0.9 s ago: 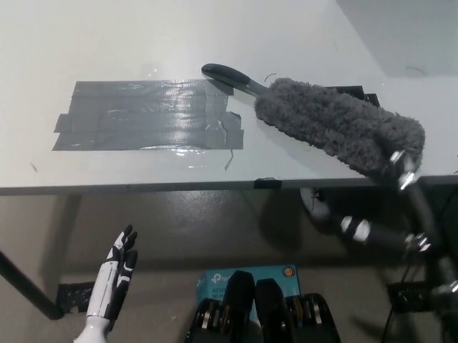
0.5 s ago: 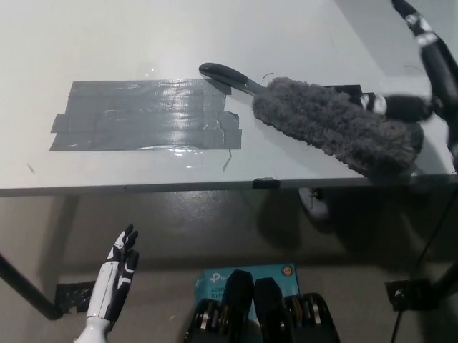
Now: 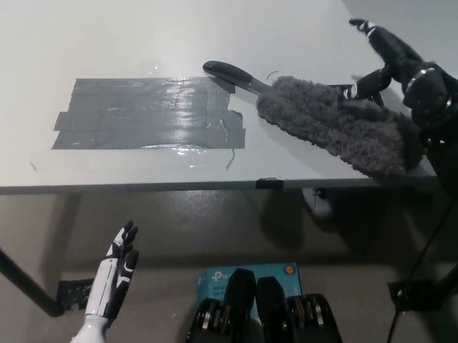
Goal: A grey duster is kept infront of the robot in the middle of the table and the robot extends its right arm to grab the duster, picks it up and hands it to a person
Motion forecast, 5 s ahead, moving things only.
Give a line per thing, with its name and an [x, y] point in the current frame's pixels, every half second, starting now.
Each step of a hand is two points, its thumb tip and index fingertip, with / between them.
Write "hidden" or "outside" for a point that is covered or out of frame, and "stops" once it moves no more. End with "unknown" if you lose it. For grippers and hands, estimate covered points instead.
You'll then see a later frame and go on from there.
grey fluffy duster: [326, 120] [326, 120] [326, 120] [325, 119] [321, 118] [318, 118] [309, 115] [292, 113] [279, 124] [266, 149] [283, 149]
left robot hand: [135, 252]/[132, 222] [138, 248]/[133, 217] [139, 243]/[134, 212] [139, 241]/[134, 210] [140, 236]/[136, 204] [142, 229]/[137, 196] [143, 222]/[138, 189] [144, 220]/[139, 187] [145, 221]/[140, 189] stops
right robot hand: [339, 97]/[350, 21] [329, 131]/[328, 64] [334, 149]/[335, 86] [338, 153]/[345, 92] [335, 148]/[342, 90] [329, 145]/[335, 88] [318, 128]/[317, 82] [309, 106]/[300, 77] [303, 116]/[293, 89] [295, 141]/[279, 120] [301, 154]/[266, 139]

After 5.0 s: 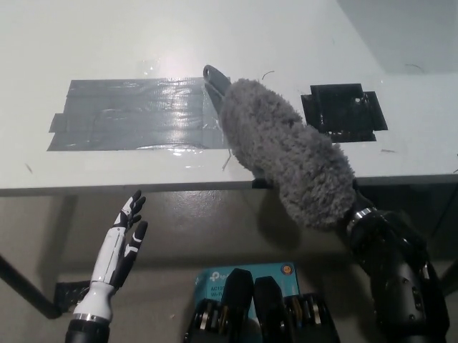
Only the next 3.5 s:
grey fluffy duster: [283, 149] [305, 122] [332, 89] [345, 50] [353, 2] hidden hidden hidden
right robot hand: [301, 154]/[266, 139] [318, 131]/[286, 108] [330, 111]/[301, 78] [331, 95]/[303, 59] [326, 110]/[303, 68] [326, 178]/[315, 124] [317, 223]/[325, 165] [307, 242]/[325, 182]
human hand: outside outside [272, 9]/[243, 13] [260, 9]/[245, 2] outside outside outside outside

